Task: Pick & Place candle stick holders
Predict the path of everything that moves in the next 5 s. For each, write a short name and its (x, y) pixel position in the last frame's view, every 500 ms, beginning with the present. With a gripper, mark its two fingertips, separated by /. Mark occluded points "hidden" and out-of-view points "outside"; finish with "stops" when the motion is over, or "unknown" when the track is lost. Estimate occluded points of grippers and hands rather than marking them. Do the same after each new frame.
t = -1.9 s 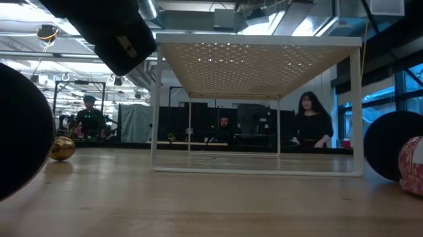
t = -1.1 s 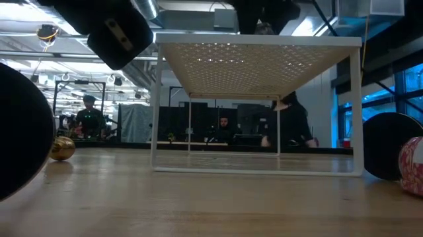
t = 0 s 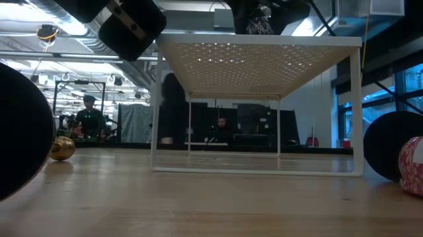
clear glass candle holder: (260, 28) (266, 45) hidden hidden hidden hidden hidden hidden hidden hidden hidden
robot's right gripper: (241, 42)/(267, 51) (253, 59)/(278, 63) (252, 66)/(279, 70) (258, 64)/(283, 68) (250, 59)/(276, 63) (238, 40)/(264, 45) outside outside outside (308, 21)/(308, 21) outside

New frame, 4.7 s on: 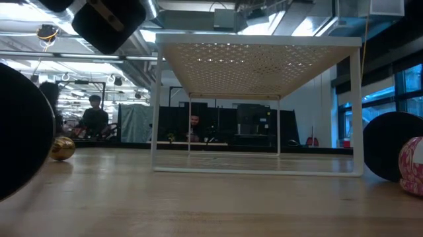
robot's left gripper: outside outside outside outside (104, 8)/(103, 7) outside outside outside outside stops
robot's right gripper: outside outside (297, 19)/(297, 19) (274, 45)/(274, 45) (268, 51)/(268, 51) (265, 57)/(265, 57) (274, 7)/(274, 7) outside outside outside outside

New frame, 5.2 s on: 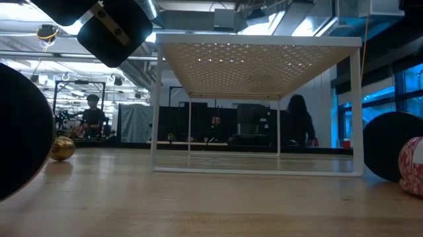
gold candlestick with black-bottomed round base: (396, 145) (396, 145) (396, 145) (396, 145) (396, 145) (396, 145) (396, 145) (396, 145) (395, 146) (391, 146) (383, 147)

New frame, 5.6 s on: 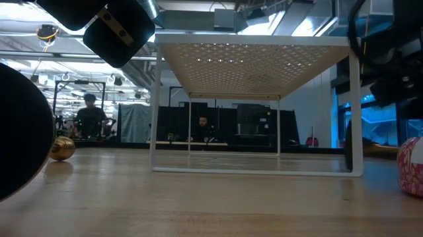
gold candlestick with black-bottomed round base: (373, 149) (367, 97) (371, 50) (383, 28) hidden hidden hidden hidden hidden hidden hidden
robot's right gripper: outside outside (395, 71)/(395, 71) (333, 2)/(333, 2) outside outside outside outside outside outside outside

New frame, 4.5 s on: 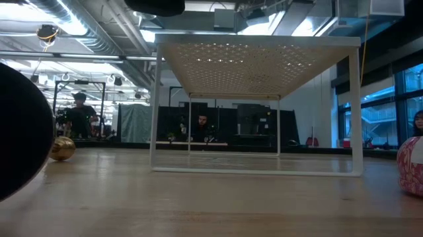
gold candlestick with black-bottomed round base: hidden hidden hidden hidden hidden (220, 2) (224, 2) (255, 12) (252, 22) (249, 25) (246, 29)
robot's left gripper: outside outside outside outside outside outside outside outside (258, 19)/(258, 18) (257, 18)/(258, 17) (253, 27)/(254, 26)

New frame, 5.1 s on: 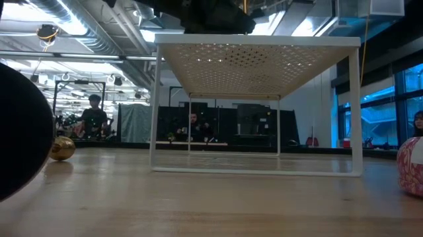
gold candlestick with black-bottomed round base: (245, 30) (232, 24) (219, 18) (215, 20) stops
robot's left gripper: (253, 27)/(254, 27) (235, 15)/(236, 14) (226, 20)/(227, 19) (224, 25)/(225, 23) (219, 28)/(221, 26) (221, 14)/(223, 12) outside outside outside outside outside

